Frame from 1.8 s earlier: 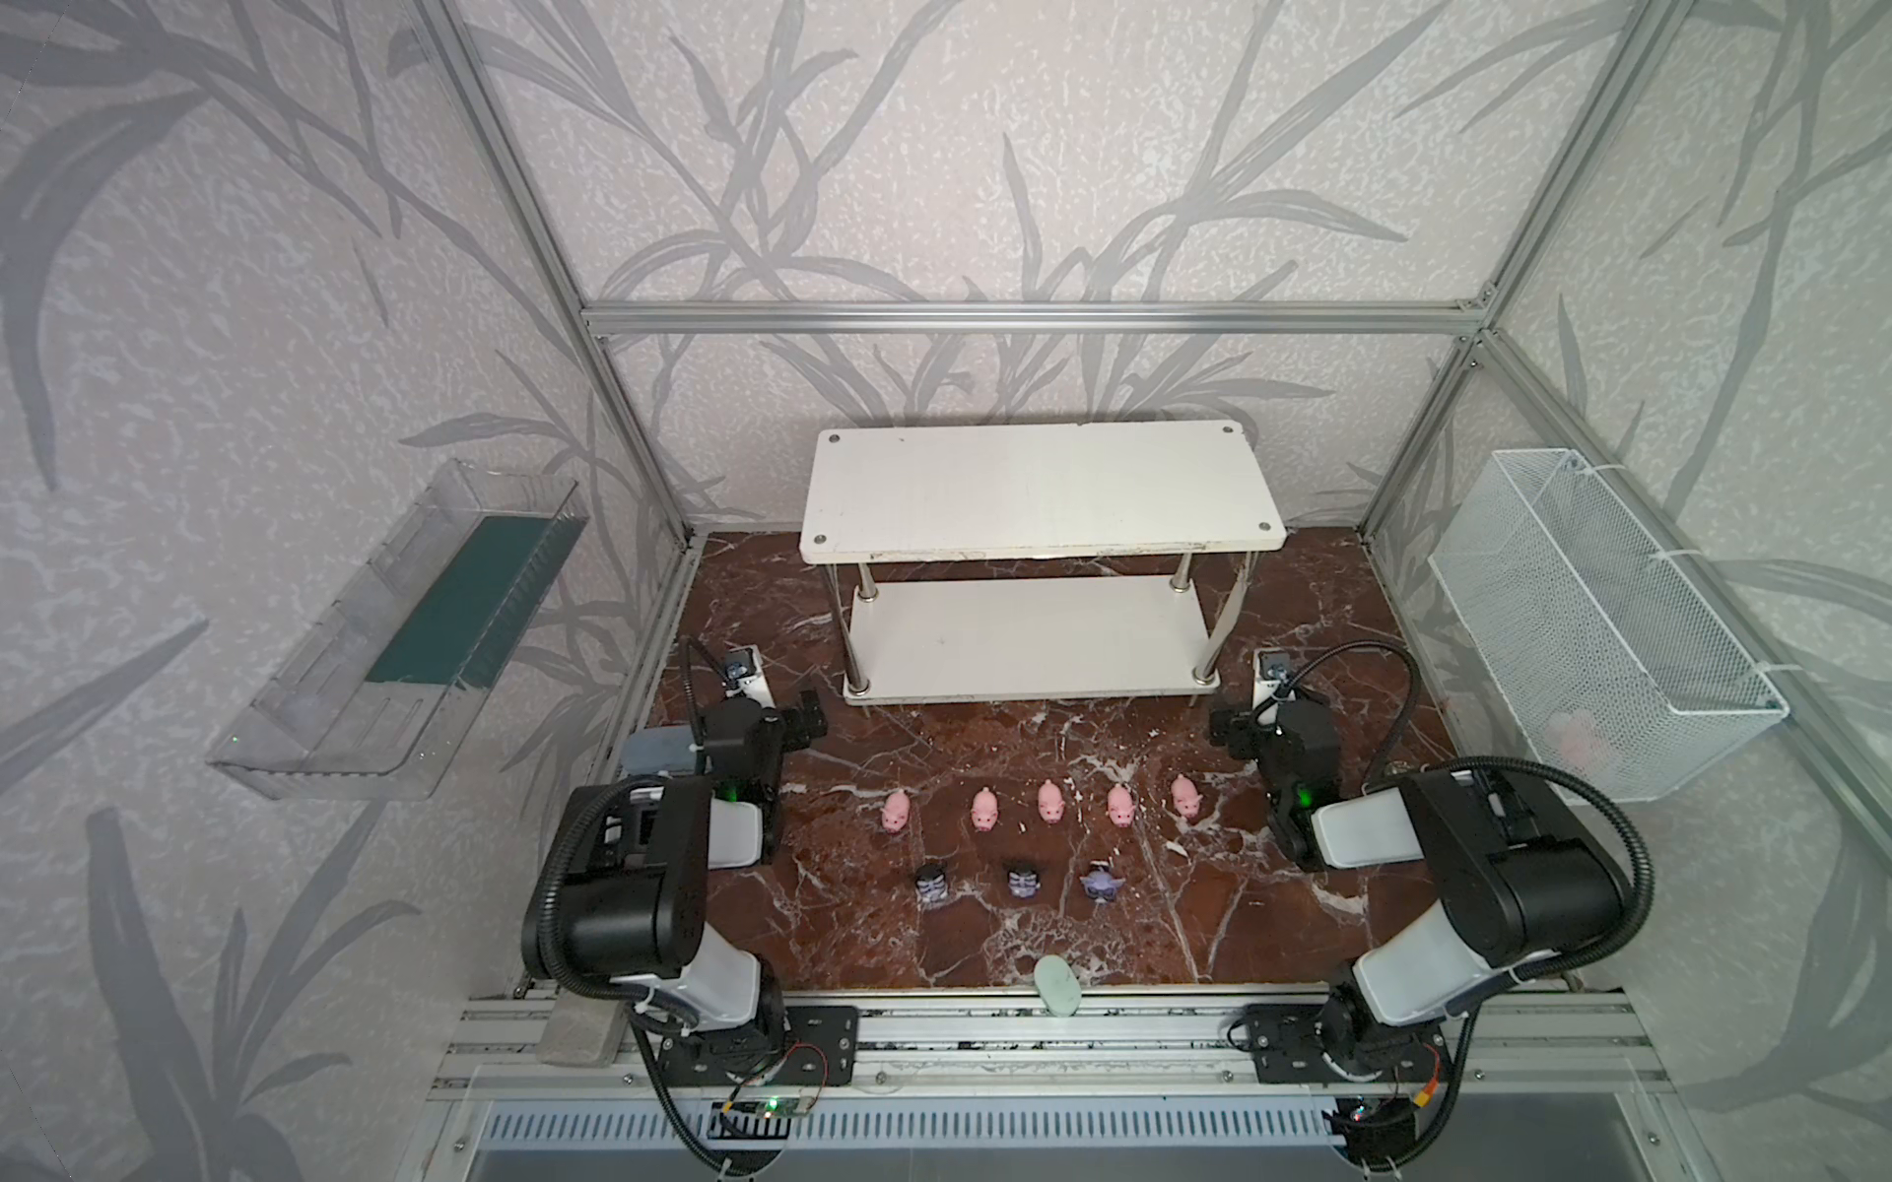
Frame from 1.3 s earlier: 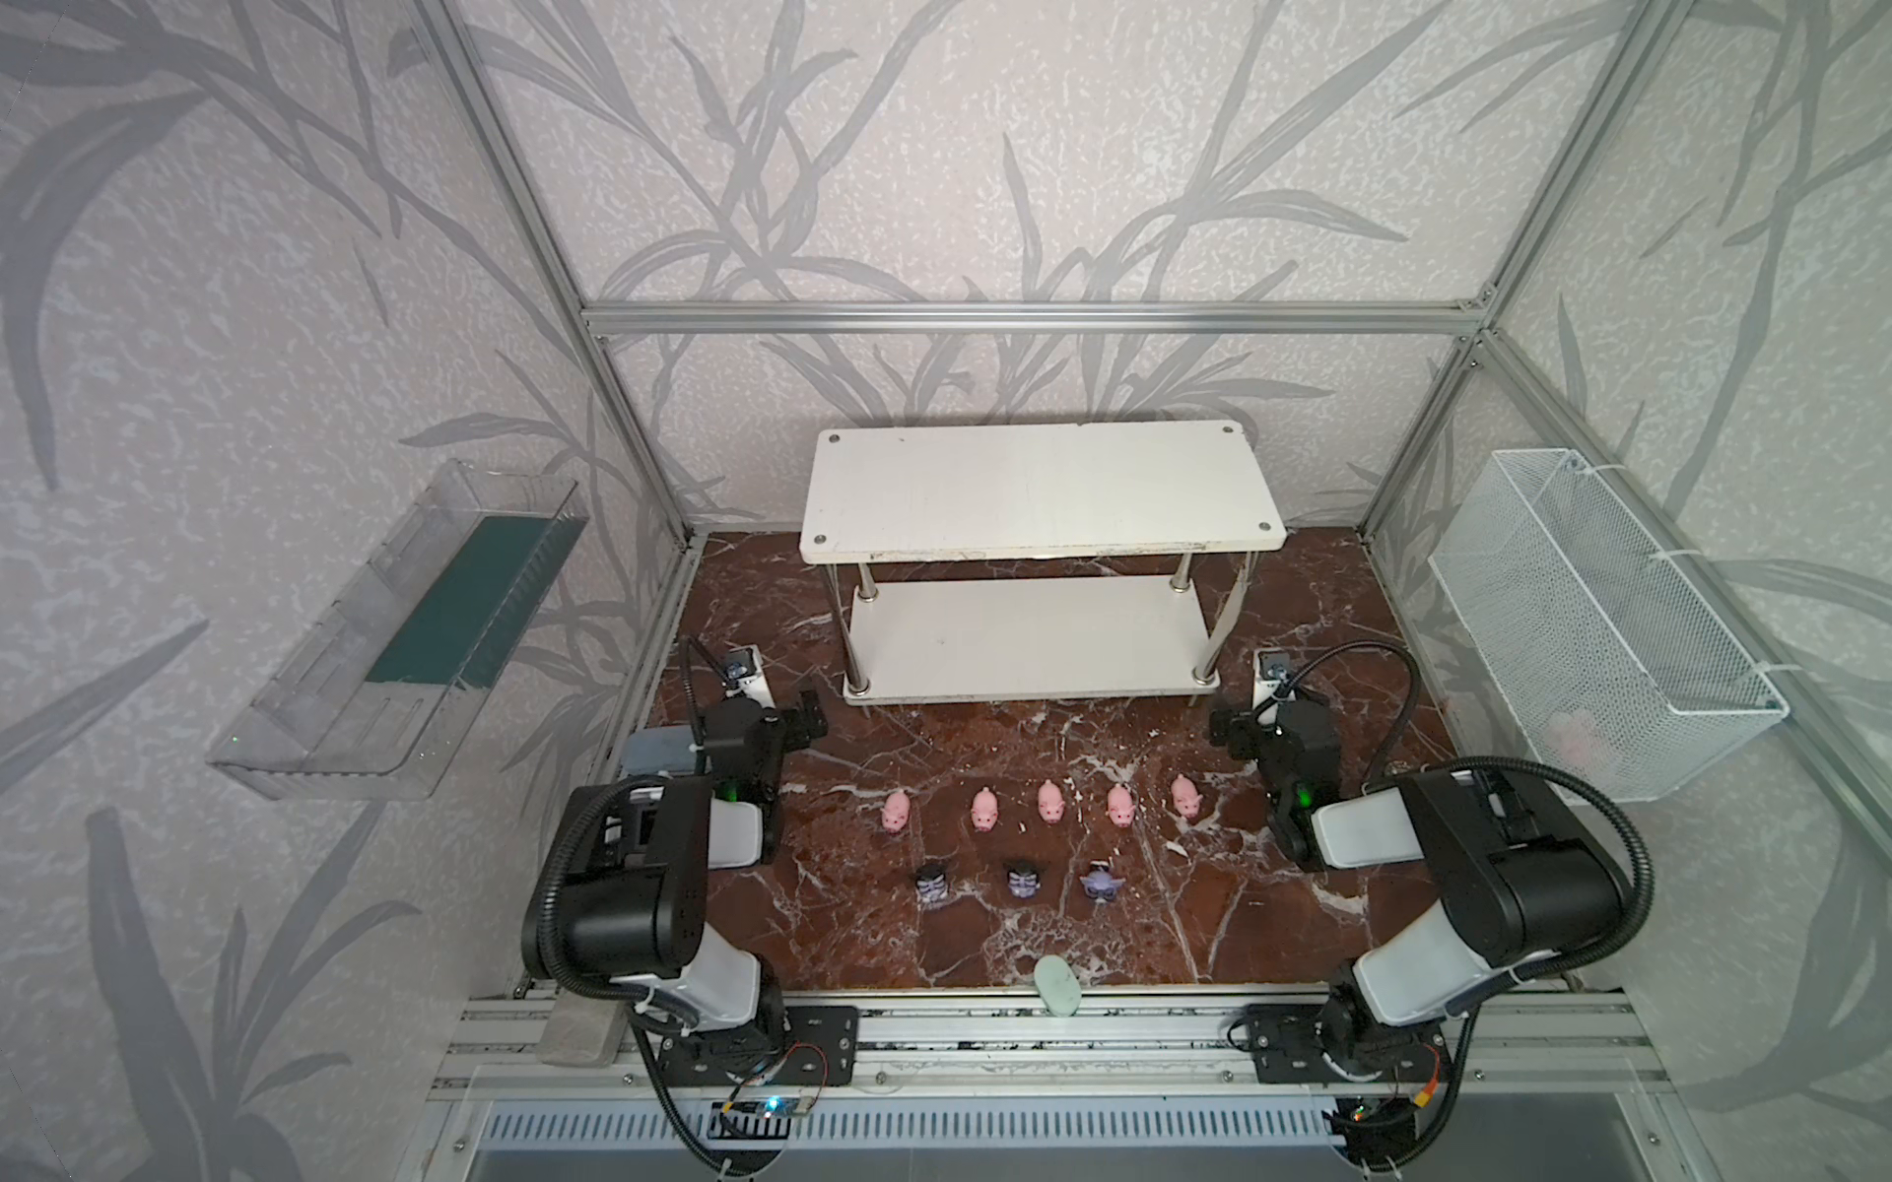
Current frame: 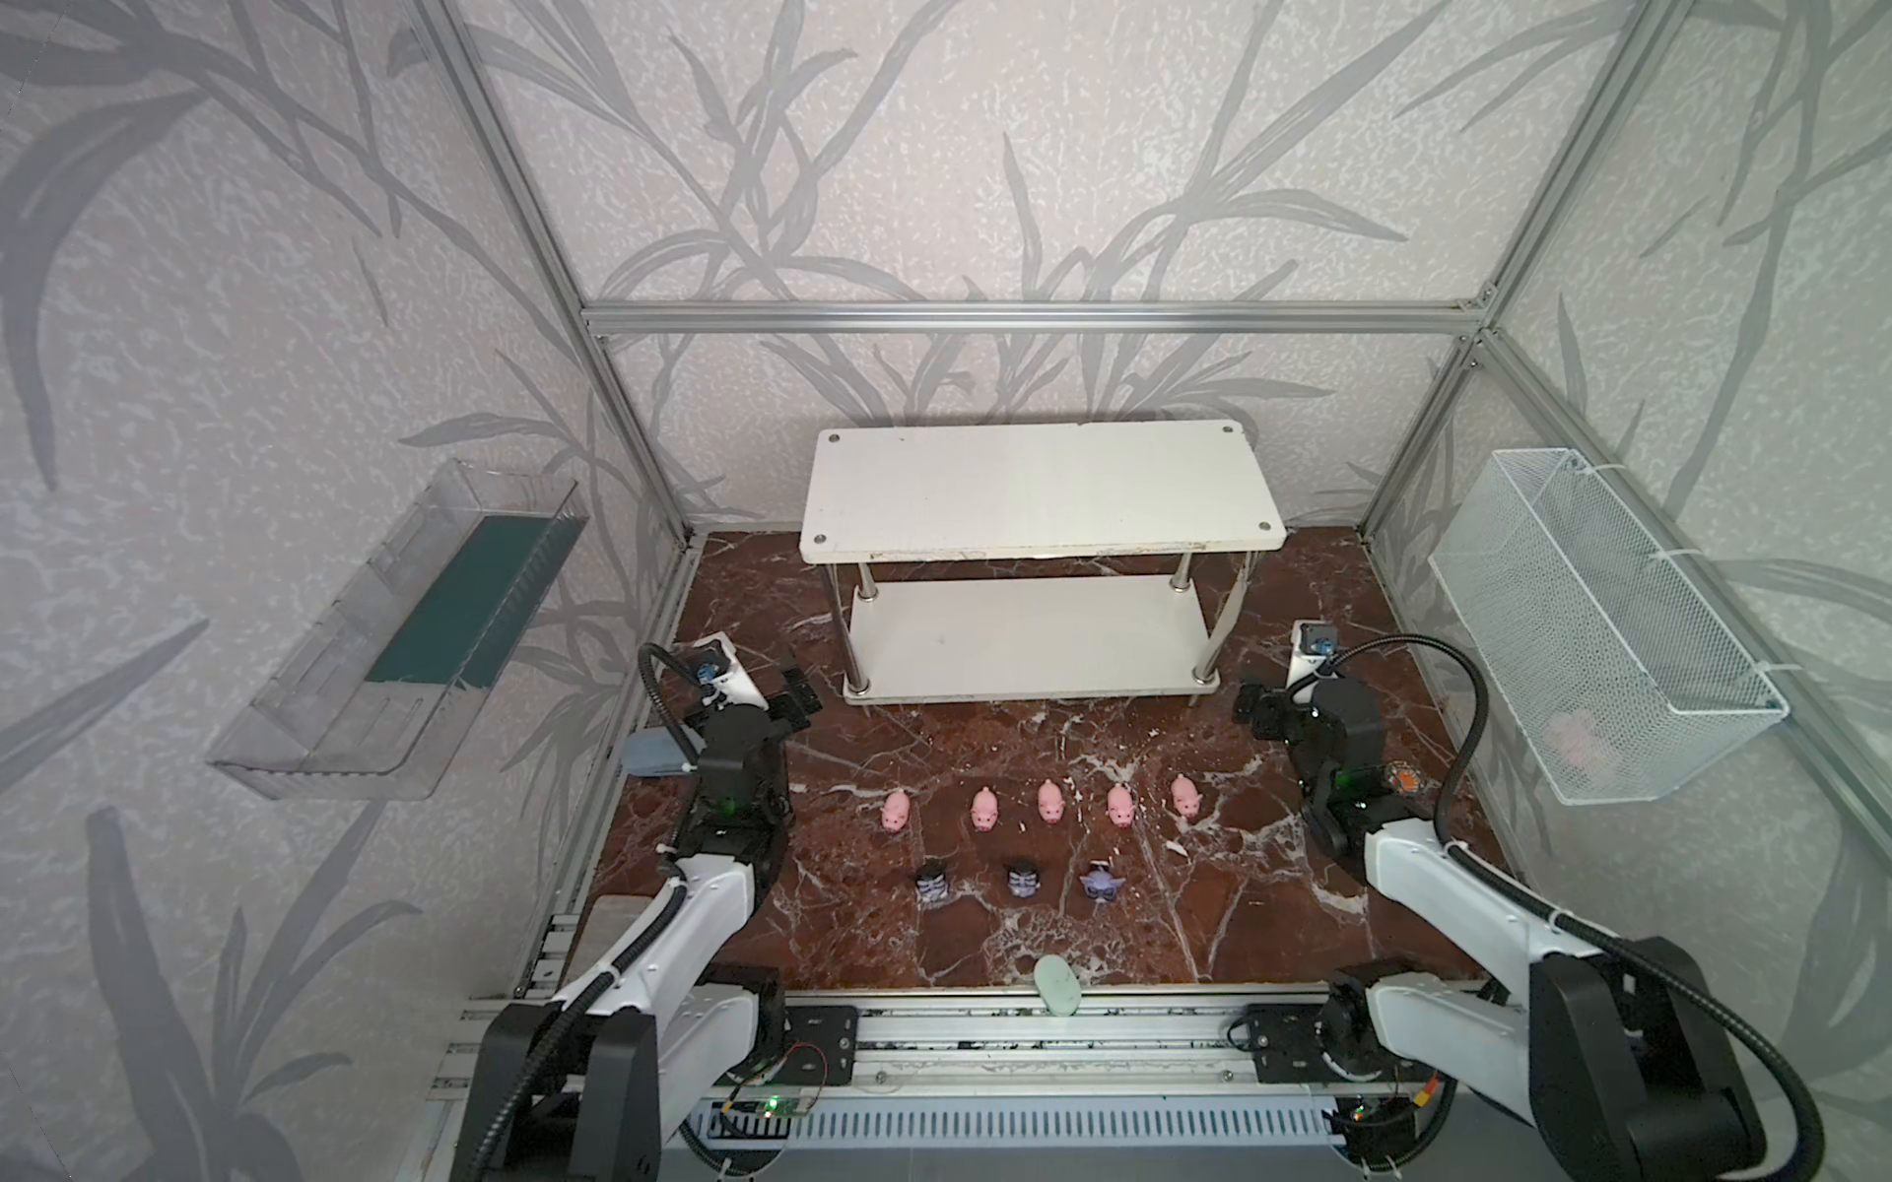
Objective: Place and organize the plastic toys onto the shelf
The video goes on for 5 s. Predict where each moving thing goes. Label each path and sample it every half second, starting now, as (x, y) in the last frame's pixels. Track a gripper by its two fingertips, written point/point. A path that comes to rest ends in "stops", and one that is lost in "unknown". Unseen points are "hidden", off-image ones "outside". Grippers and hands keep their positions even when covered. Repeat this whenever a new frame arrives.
robot's left gripper: (723, 672)/(789, 648) (734, 723)/(796, 692) (740, 735)/(802, 704) stops
robot's right gripper: (1244, 663)/(1319, 666) (1225, 721)/(1293, 725) (1139, 830)/(1193, 805) (1103, 906)/(1144, 864) (1089, 921)/(1127, 875) (1083, 917)/(1114, 877) (1085, 913)/(1110, 881) (1087, 909)/(1106, 886) (1086, 910)/(1107, 884) stops

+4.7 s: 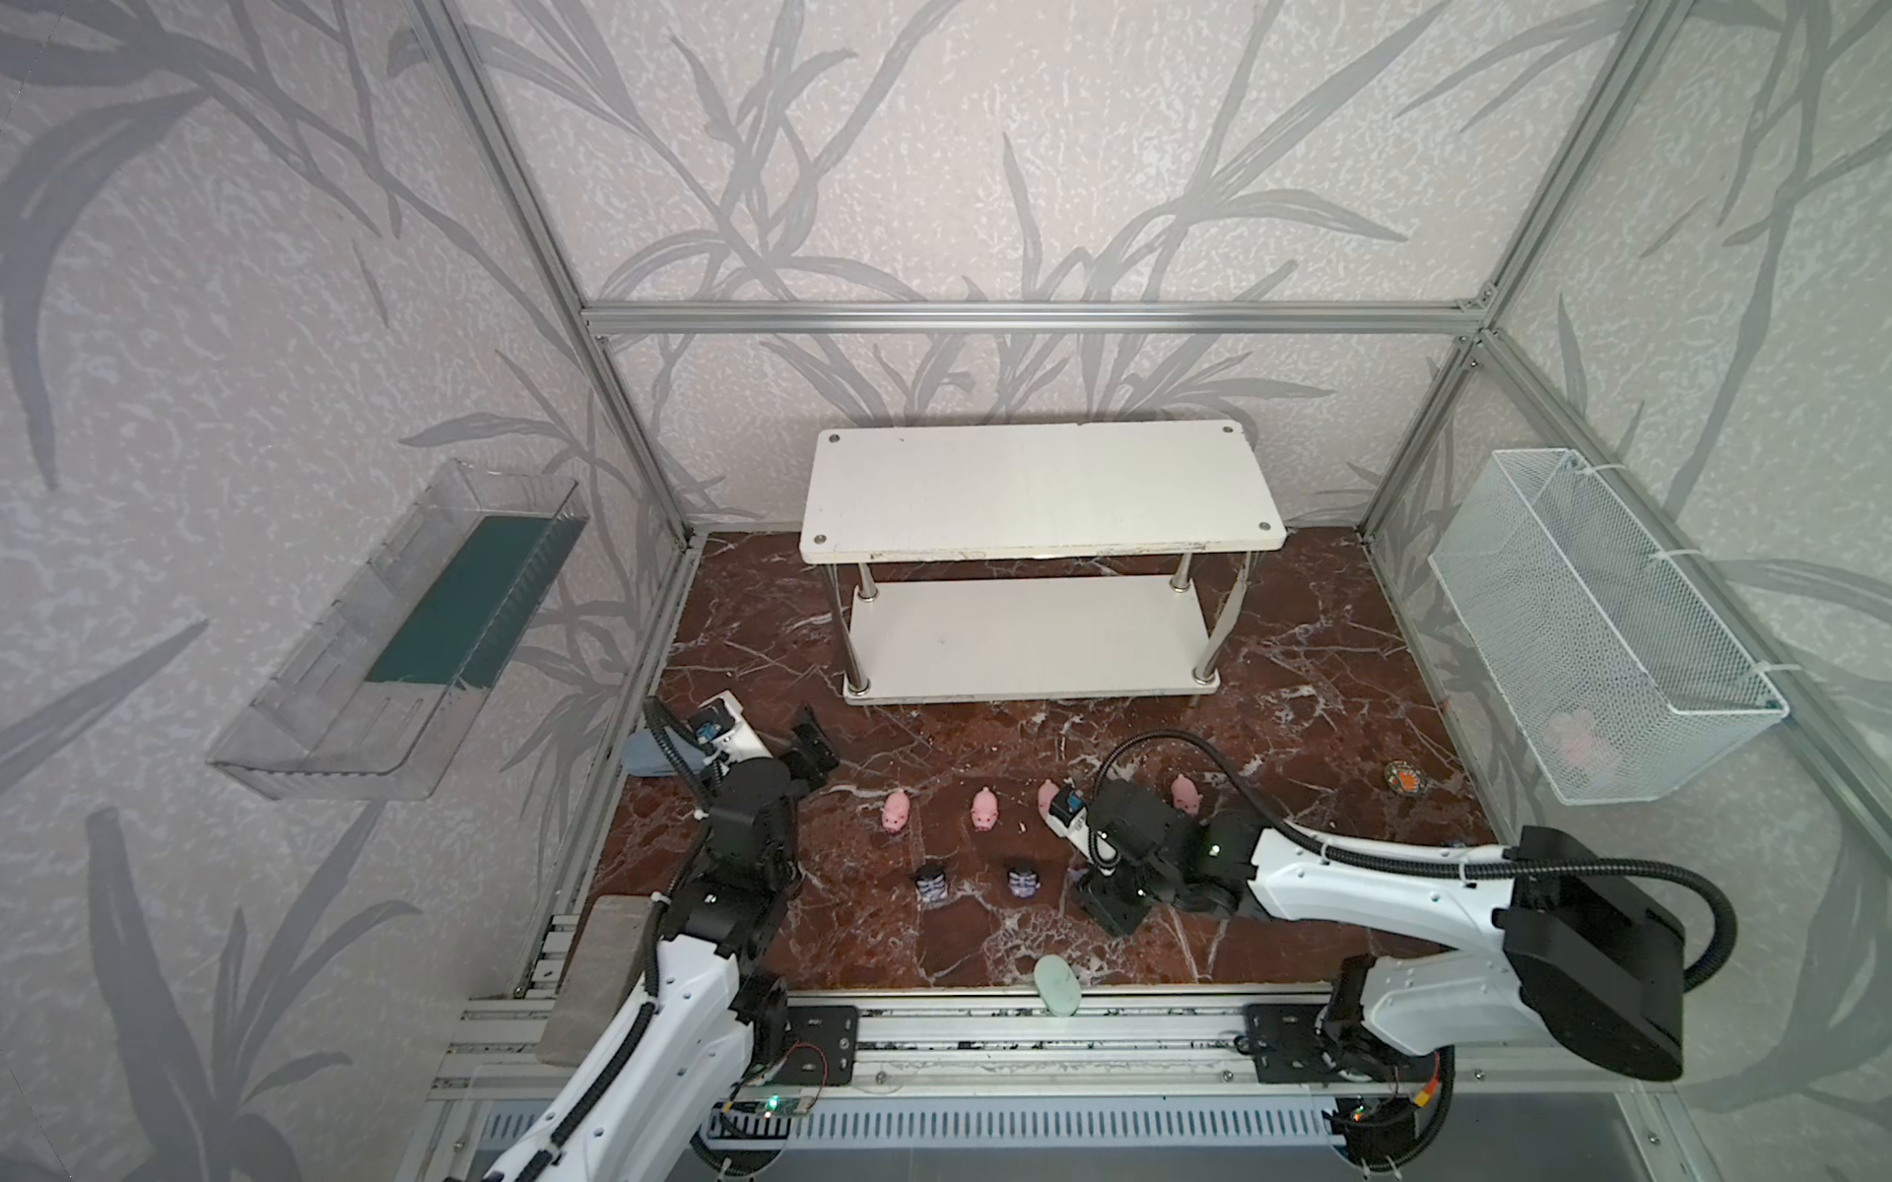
robot's right gripper: (1073, 906)/(1097, 875) (1072, 904)/(1092, 878) (1075, 902)/(1093, 879) (1086, 877)/(1104, 852) (1076, 761)/(1097, 739) (1081, 709)/(1102, 690) (1084, 679)/(1100, 668) (1091, 670)/(1107, 660) (1088, 696)/(1114, 680) (1082, 690)/(1108, 676) (1077, 680)/(1102, 667)

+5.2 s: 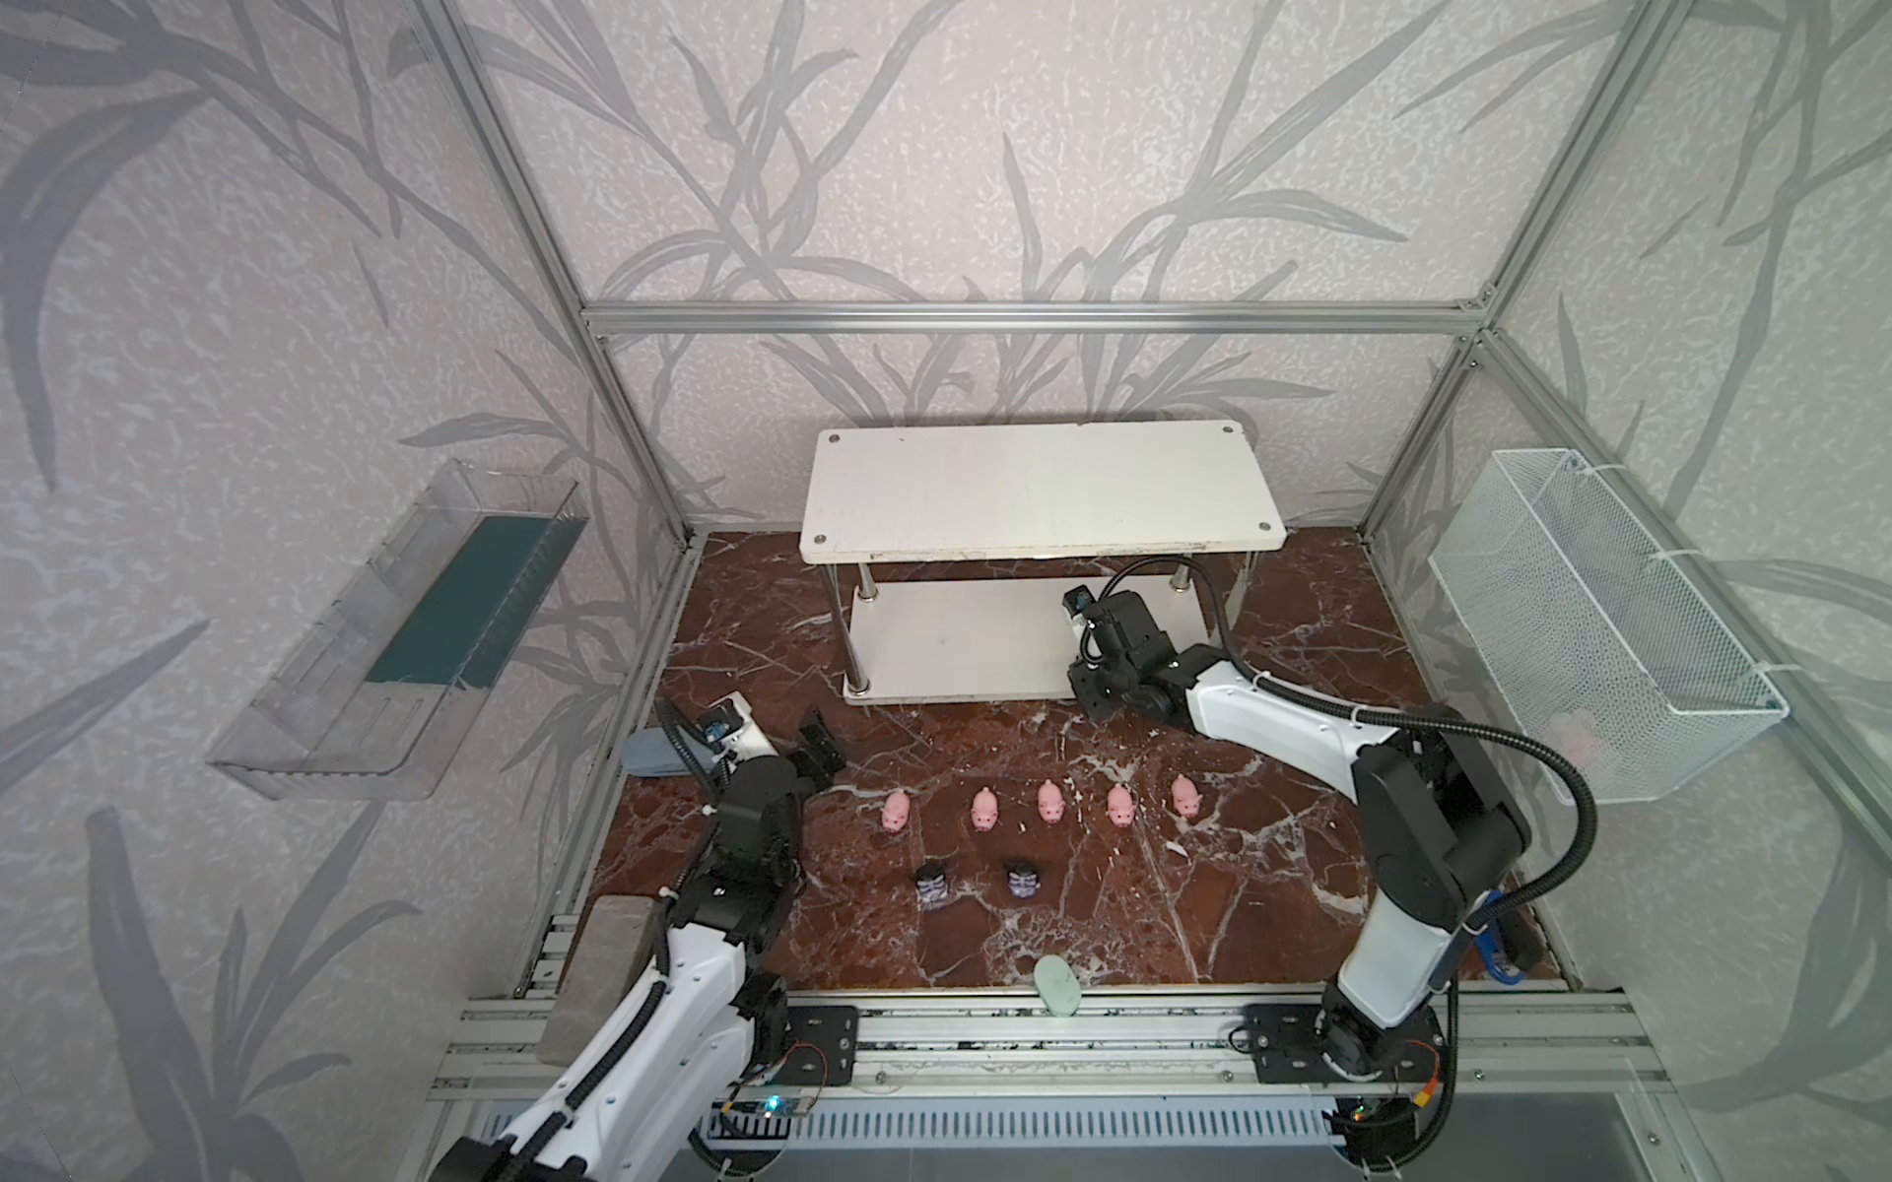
purple toy figure: hidden hidden hidden hidden (1168, 756) (1162, 764) (1161, 770) (1153, 767) (1131, 756) stops
robot's right gripper: (1077, 675)/(1099, 664) (1075, 682)/(1100, 670) (1078, 678)/(1094, 671) (1110, 674)/(1124, 667) (1127, 668)/(1141, 660) (1133, 700)/(1147, 692) (1155, 758)/(1187, 745) (1142, 782)/(1177, 773) (1133, 767)/(1166, 758) (1119, 745)/(1130, 741) (1134, 754)/(1134, 753)

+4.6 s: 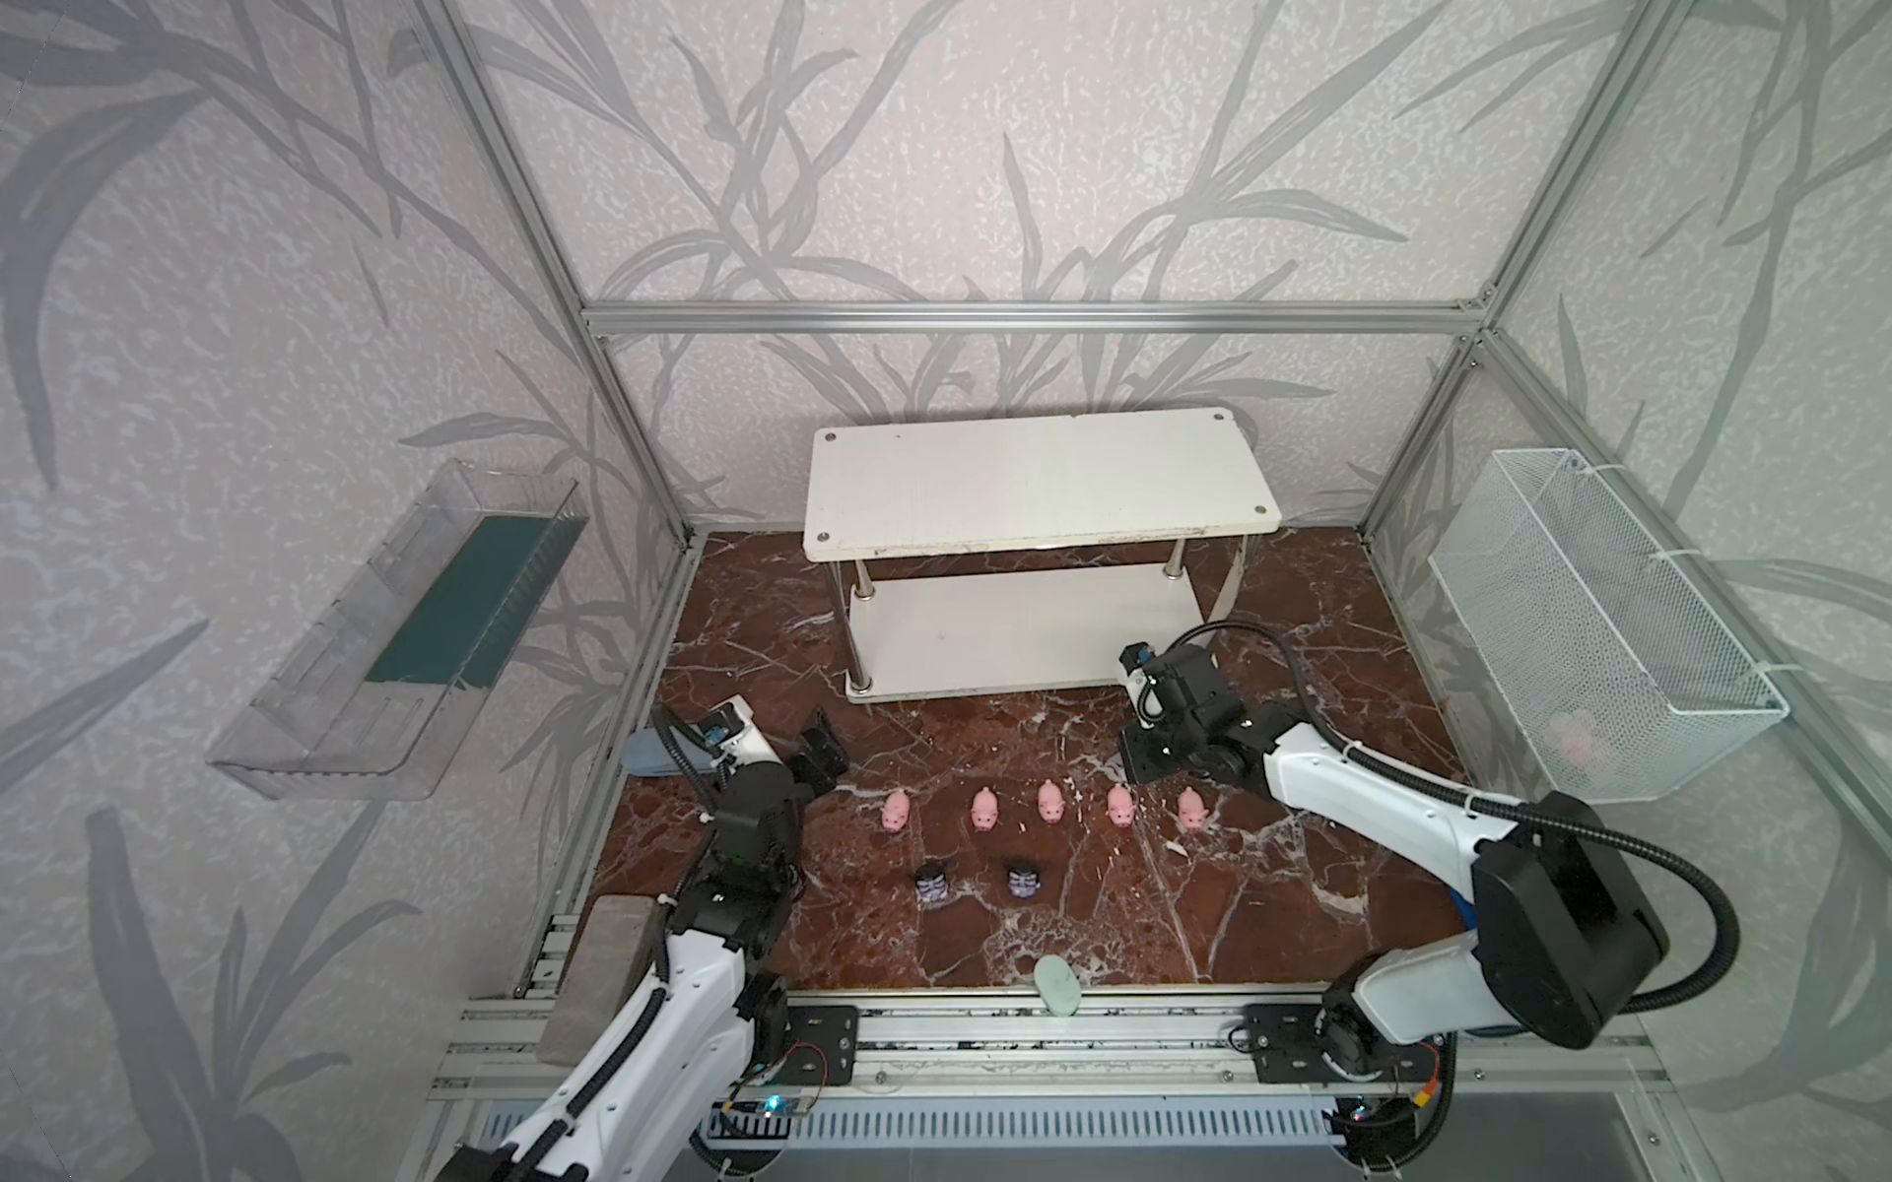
robot's right gripper: (1123, 745)/(1123, 745) (1136, 753)/(1136, 753) (1152, 769)/(1152, 769) (1160, 768)/(1160, 768) (1149, 769)/(1158, 768) (1107, 787)/(1144, 781) (1112, 767)/(1148, 764) (1110, 754)/(1144, 752) (1119, 747)/(1142, 746) stops

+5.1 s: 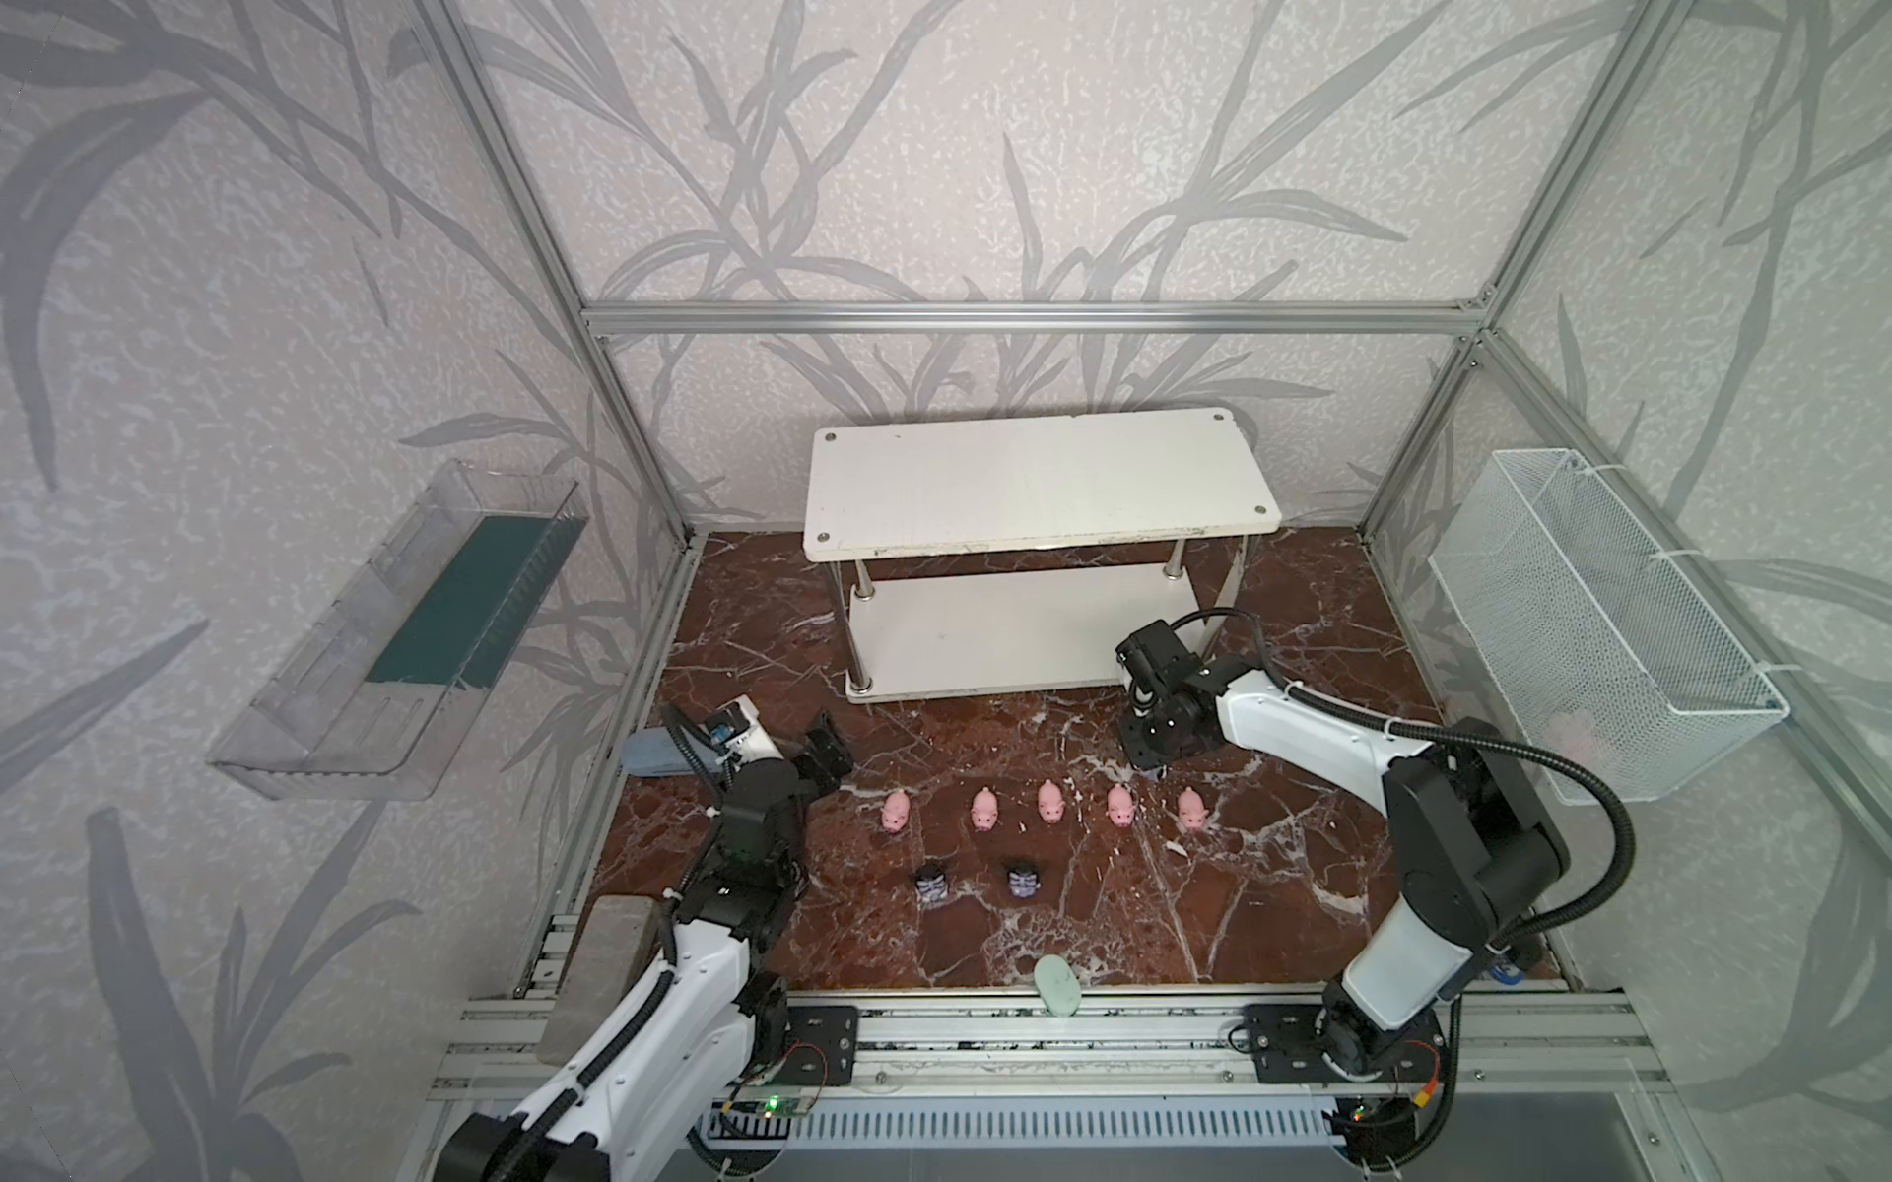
robot's right gripper: (1134, 751)/(1149, 747) (1129, 768)/(1154, 760) (1134, 761)/(1167, 752) (1130, 807)/(1165, 801) (1125, 795)/(1160, 793) (1128, 782)/(1163, 784) (1127, 776)/(1153, 777) (1132, 767)/(1153, 768) (1148, 768)/(1165, 765) (1133, 780)/(1161, 777) (1133, 779)/(1161, 777)

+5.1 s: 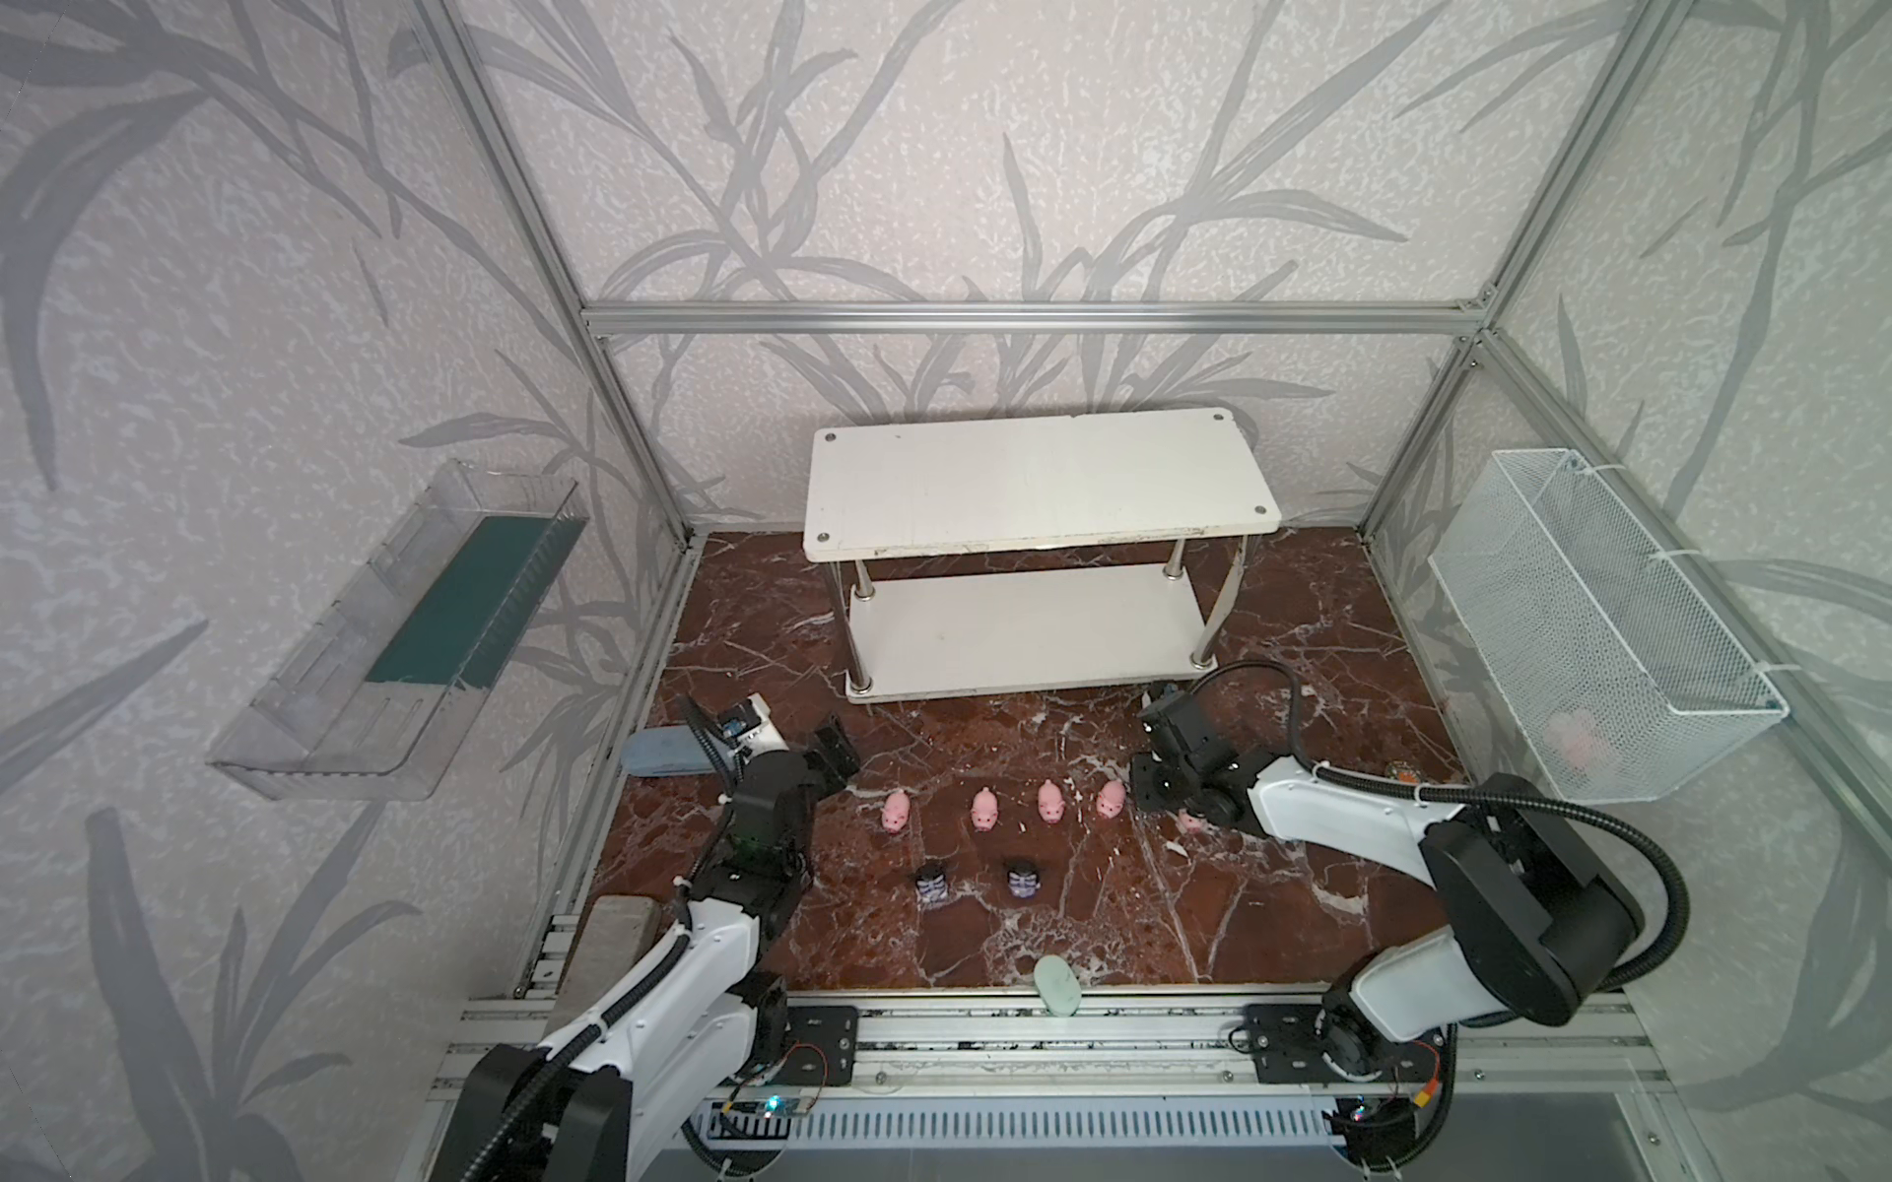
robot's right gripper: (1131, 774)/(1159, 772) (1132, 765)/(1154, 763) (1128, 765)/(1152, 763) (1138, 766)/(1159, 762) (1139, 693)/(1159, 681) (1132, 687)/(1146, 668) (1126, 664)/(1135, 644) (1137, 663)/(1145, 643) stops

